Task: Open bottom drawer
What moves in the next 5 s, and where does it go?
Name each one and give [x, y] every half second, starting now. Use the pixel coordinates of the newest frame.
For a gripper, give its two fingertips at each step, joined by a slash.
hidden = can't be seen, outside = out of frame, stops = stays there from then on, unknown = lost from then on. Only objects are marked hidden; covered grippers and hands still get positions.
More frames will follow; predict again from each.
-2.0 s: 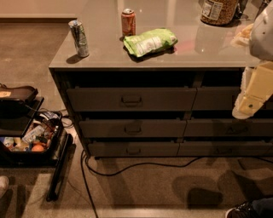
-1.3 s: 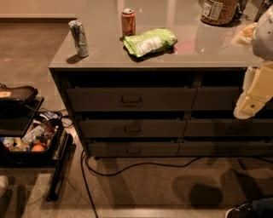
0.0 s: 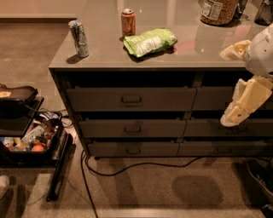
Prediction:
white robot gripper with yellow fingers: [221, 55]/[224, 123] [211, 70]/[219, 133] [201, 80]/[212, 139] [194, 81]/[208, 140] [177, 86]/[203, 149] [170, 88]/[194, 148] [165, 95]/[185, 152] [161, 98]/[181, 152] [155, 104]/[174, 156] [147, 111]/[167, 162] [137, 113]/[160, 164]

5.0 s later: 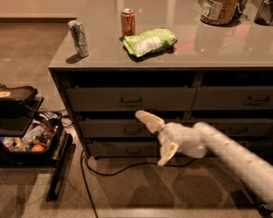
white robot gripper with yellow fingers: [137, 113]/[160, 164] [122, 110]/[149, 163] [121, 108]/[146, 163] [120, 109]/[145, 163] [118, 112]/[142, 164] [119, 111]/[140, 164] [121, 111]/[138, 164] [119, 117]/[128, 175] [116, 113]/[123, 172] [119, 112]/[119, 170] [121, 111]/[116, 169]

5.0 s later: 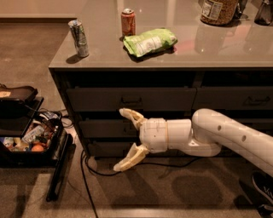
white robot gripper with yellow fingers: [121, 111]/[116, 169] [119, 117]/[113, 175] [118, 119]/[109, 176] [117, 120]/[105, 176] [120, 118]/[106, 171] [124, 115]/[107, 165] [131, 112]/[111, 155] [130, 116]/[109, 157] [130, 126]/[108, 166] [126, 127]/[106, 168] [118, 129]/[105, 171]

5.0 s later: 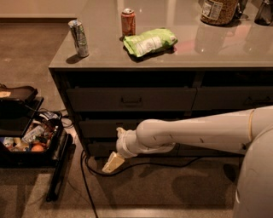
white robot gripper with yellow fingers: [118, 129]/[105, 171] [122, 130]/[108, 168] [127, 131]/[112, 165] [131, 132]/[115, 163] [134, 136]/[118, 165] [136, 138]/[120, 166] [136, 139]/[120, 166] [137, 141]/[121, 165] [135, 142]/[119, 164] [134, 142]/[117, 164] [134, 143]/[116, 163]

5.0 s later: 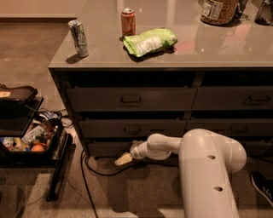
white robot gripper with yellow fingers: [134, 143]/[116, 163] [133, 140]/[116, 160] [133, 141]/[117, 159] [132, 142]/[116, 159] [131, 143]/[116, 159] [131, 143]/[116, 157] [134, 140]/[119, 154] [133, 139]/[116, 153] [131, 140]/[114, 154] stops

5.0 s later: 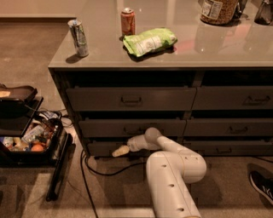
white robot gripper with yellow fingers: [130, 141]/[113, 155] [129, 141]/[115, 152] [125, 143]/[119, 148] [122, 148]/[121, 150] [122, 151]/[120, 152] [123, 148]/[118, 152] [124, 145]/[117, 152] [129, 143]/[115, 157] [131, 142]/[116, 158] [132, 141]/[117, 154] [131, 141]/[116, 155]

